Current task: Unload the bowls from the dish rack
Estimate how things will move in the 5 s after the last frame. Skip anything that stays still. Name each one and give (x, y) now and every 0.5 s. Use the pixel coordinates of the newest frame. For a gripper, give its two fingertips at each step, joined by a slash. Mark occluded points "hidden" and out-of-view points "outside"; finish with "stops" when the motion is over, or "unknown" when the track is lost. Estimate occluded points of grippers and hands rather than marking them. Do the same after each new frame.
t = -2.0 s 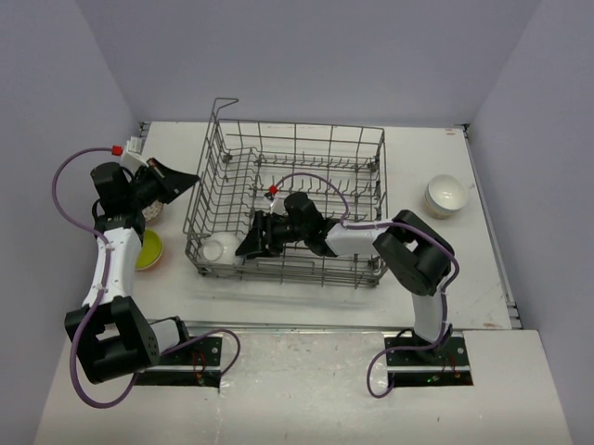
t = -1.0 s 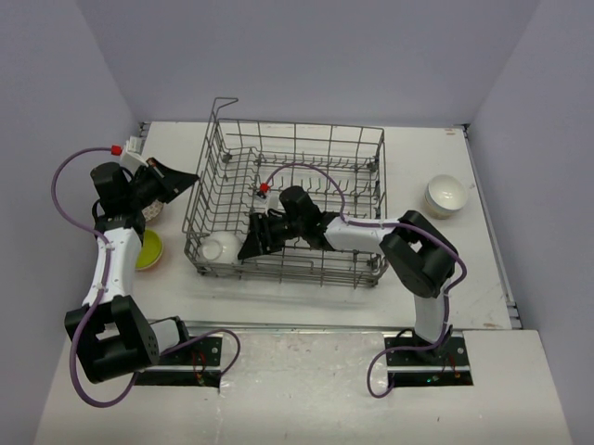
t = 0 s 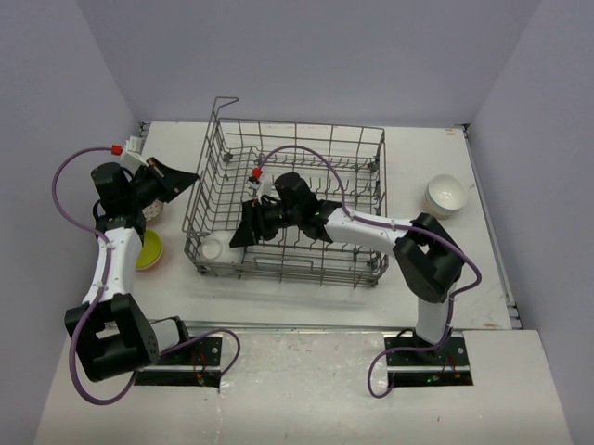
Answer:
robot's right gripper: (231, 245)/(241, 241) (235, 257)/(247, 253) (233, 257)/(245, 253) (228, 258)/(238, 255) (229, 256)/(241, 253) (240, 246)/(254, 244) (244, 228)/(259, 225) (242, 228)/(242, 228) (223, 240)/(223, 240) (219, 251)/(219, 251) (215, 243)/(215, 243)

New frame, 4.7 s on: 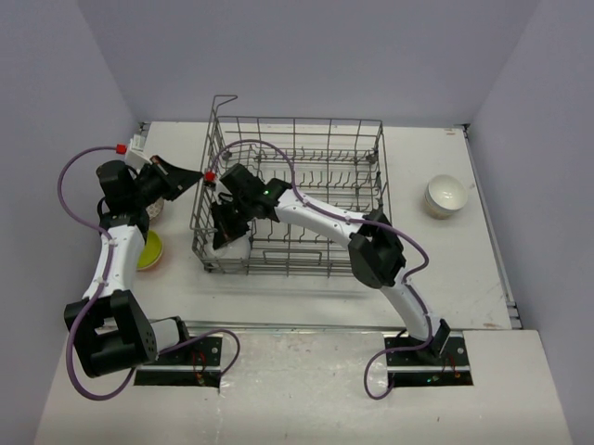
robot's right gripper: (215, 247)/(215, 247) (219, 233)/(219, 233) (236, 215)/(236, 215) (242, 206)/(242, 206) (232, 245)/(232, 245) (225, 246)/(225, 246) (216, 240)/(216, 240) (235, 237)/(240, 236) (229, 254)/(244, 251) (227, 260)/(241, 257) (223, 259)/(236, 258)

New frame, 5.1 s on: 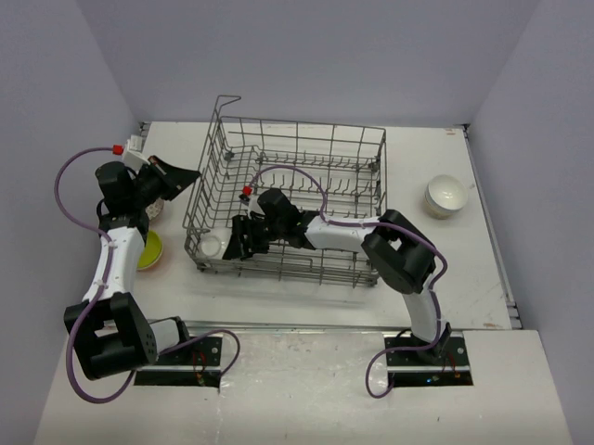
white bowl: (220, 247) (219, 245) (221, 238) (223, 236) (231, 226) (250, 184) (376, 157) (447, 163) (458, 181) (450, 185) (447, 189)
robot's right gripper: (224, 259)/(236, 258) (223, 252)/(233, 250) (219, 251)/(224, 251) (216, 240)/(216, 240) (227, 227)/(227, 227) (241, 178)/(241, 178) (362, 123)/(363, 123) (430, 150)/(430, 150) (442, 171)/(442, 171) (432, 176)/(432, 176) (430, 180)/(430, 181)

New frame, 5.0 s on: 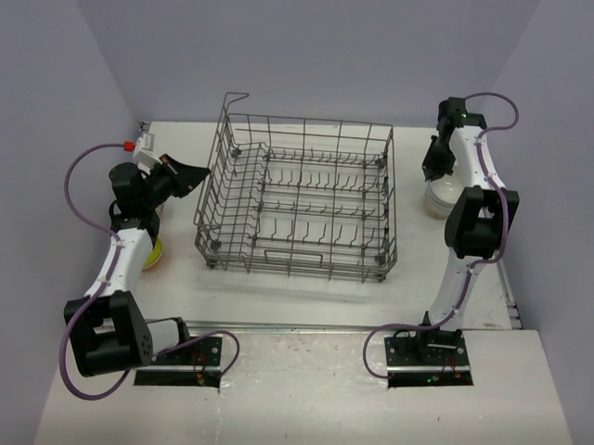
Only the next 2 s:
robot's left gripper: (209, 171)/(209, 171) (209, 171)/(209, 171) (211, 177)/(221, 171) (206, 176)/(222, 165) (173, 158)/(199, 147)
robot's right gripper: (430, 181)/(430, 181) (427, 181)/(433, 183) (428, 177)/(436, 180) (430, 167)/(438, 171) (395, 156)/(418, 164)

